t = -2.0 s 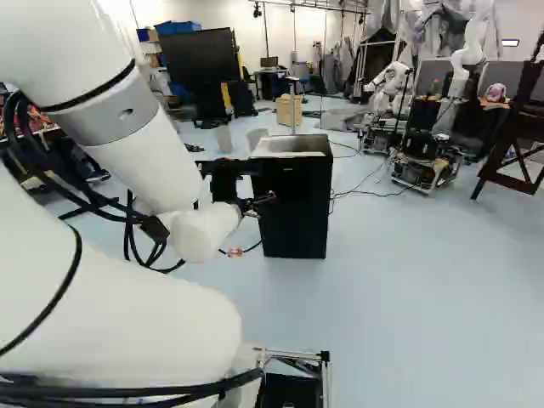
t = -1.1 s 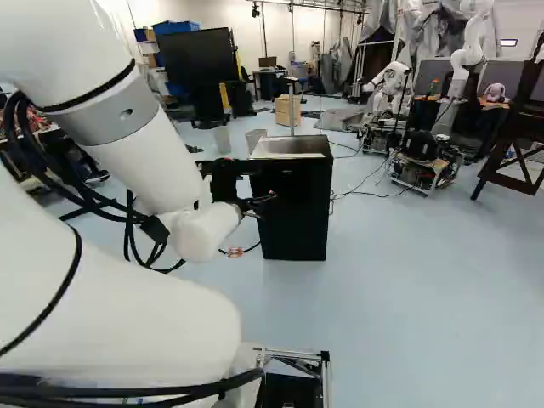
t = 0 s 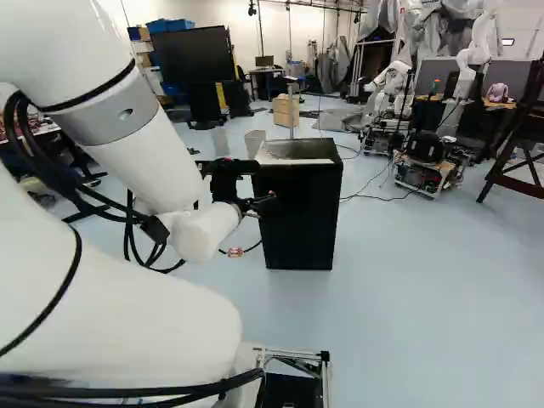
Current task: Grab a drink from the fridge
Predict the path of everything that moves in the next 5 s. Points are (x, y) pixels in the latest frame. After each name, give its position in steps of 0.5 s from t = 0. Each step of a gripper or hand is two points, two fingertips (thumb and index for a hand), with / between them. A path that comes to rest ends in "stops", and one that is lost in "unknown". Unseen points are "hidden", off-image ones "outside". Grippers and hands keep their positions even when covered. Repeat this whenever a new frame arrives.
black mini fridge door: (298, 217) (302, 221) (306, 225) (310, 229) stops
black gripper with orange fingertips: (275, 196)/(236, 187) (275, 196)/(236, 187) (275, 196)/(236, 187) (275, 196)/(236, 187) (275, 196)/(236, 187) (276, 193)/(237, 184) (277, 186)/(239, 175) (277, 189)/(241, 176) (273, 192)/(240, 180) (269, 196)/(238, 183) (262, 199)/(234, 187)

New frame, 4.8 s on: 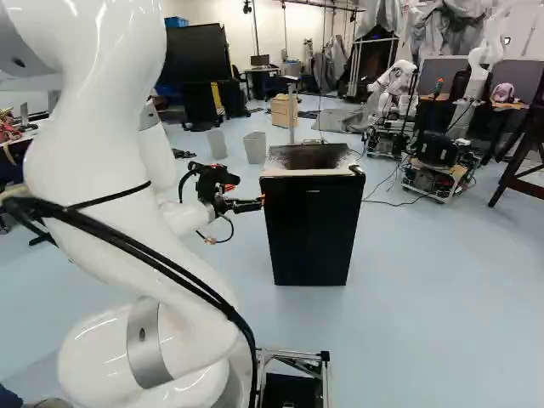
black mini fridge door: (311, 230) (311, 230) (311, 230) (311, 230) (311, 230) (311, 230) (311, 230) (311, 230) (311, 230) (312, 237) (315, 244)
black gripper with orange fingertips: (264, 198)/(235, 185) (258, 201)/(231, 189) (257, 200)/(232, 189) (261, 199)/(238, 186) (265, 198)/(245, 183) (270, 199)/(251, 182) (274, 200)/(256, 182) (277, 198)/(259, 181) (279, 199)/(261, 181) (286, 204)/(269, 185) (292, 212)/(275, 194)

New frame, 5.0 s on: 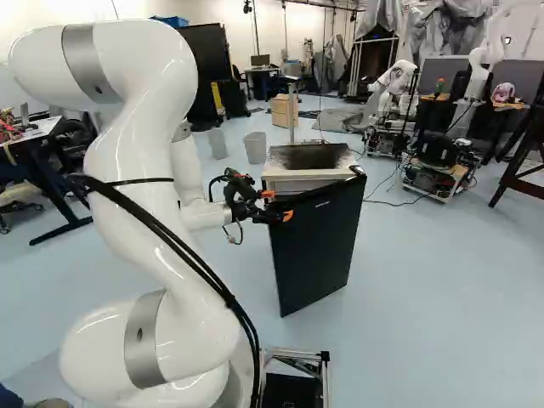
black mini fridge door: (315, 244) (315, 245) (319, 249) (323, 253) (328, 257) (335, 260) (344, 263) (356, 266) (369, 267) (377, 267) (385, 266)
black gripper with orange fingertips: (292, 212)/(275, 194) (300, 220)/(280, 200) (308, 228)/(286, 207) (317, 237)/(295, 214) (329, 247)/(306, 221) (344, 257)/(322, 227) (360, 268)/(342, 231) (380, 279)/(364, 236) (402, 286)/(388, 241) (414, 289)/(401, 242) (426, 292)/(414, 244)

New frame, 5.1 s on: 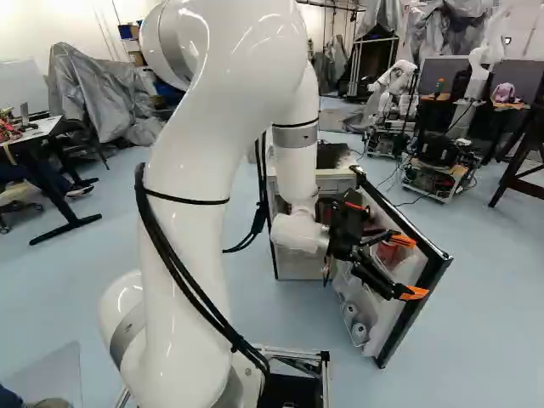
black gripper with orange fingertips: (428, 292)/(416, 244) (407, 274)/(383, 232) (379, 252)/(349, 222) (357, 241)/(326, 219) (335, 230)/(304, 216) (320, 222)/(289, 215) (315, 222)/(286, 215) (312, 221)/(284, 216) (313, 222)/(286, 218) (315, 223)/(290, 219) (317, 223)/(293, 220)

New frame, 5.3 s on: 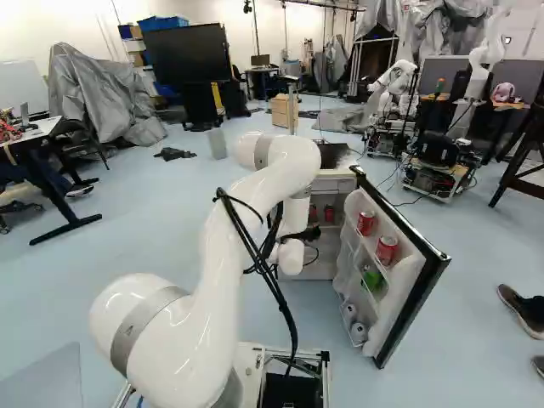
black gripper with orange fingertips: (318, 224)/(294, 220) (320, 222)/(297, 219) (323, 221)/(300, 218) (324, 221)/(301, 218) (325, 220)/(302, 218) (326, 219)/(303, 217) (326, 216)/(303, 214) (324, 214)/(303, 213) (319, 214)/(305, 213) stops
human hand on the left: outside outside outside outside outside (400, 111)/(401, 116) (407, 113)/(405, 119) (415, 96)/(413, 101) (419, 87)/(417, 92) (405, 100)/(402, 105) (391, 110)/(387, 116)
human hand on the right: outside (497, 181)/(502, 188) (410, 154)/(413, 160) (374, 134)/(377, 140) (356, 116)/(357, 122) (338, 97)/(337, 103) outside outside (421, 85)/(420, 90) (424, 106)/(426, 111) (425, 125)/(429, 129)

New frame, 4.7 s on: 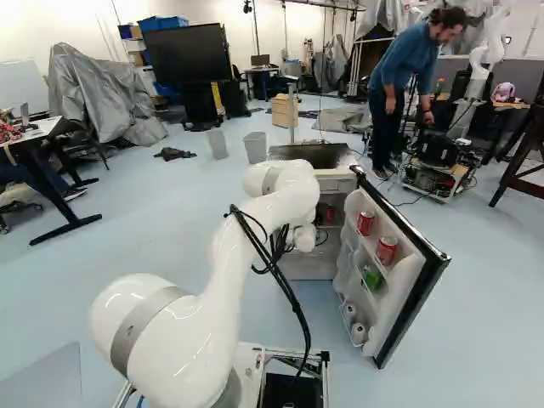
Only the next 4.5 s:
black gripper with orange fingertips: (316, 213)/(306, 213) (316, 212)/(305, 212) (314, 211)/(304, 211) (312, 211)/(302, 211) (309, 212)/(298, 212) (306, 213)/(295, 213) (303, 213)/(292, 213) (301, 214)/(289, 214) (296, 212)/(284, 212) (294, 208)/(281, 208)
human hand on the left: (394, 108)/(391, 114) (388, 112)/(385, 117) (386, 113)/(382, 118) (386, 113)/(383, 118) (387, 113)/(383, 119) (393, 114)/(389, 120) (407, 117)/(404, 122) (410, 121)/(407, 126) (400, 118)/(398, 123) (397, 117)/(395, 122)
human hand on the right: (426, 120)/(430, 124) (425, 128)/(428, 132) stops

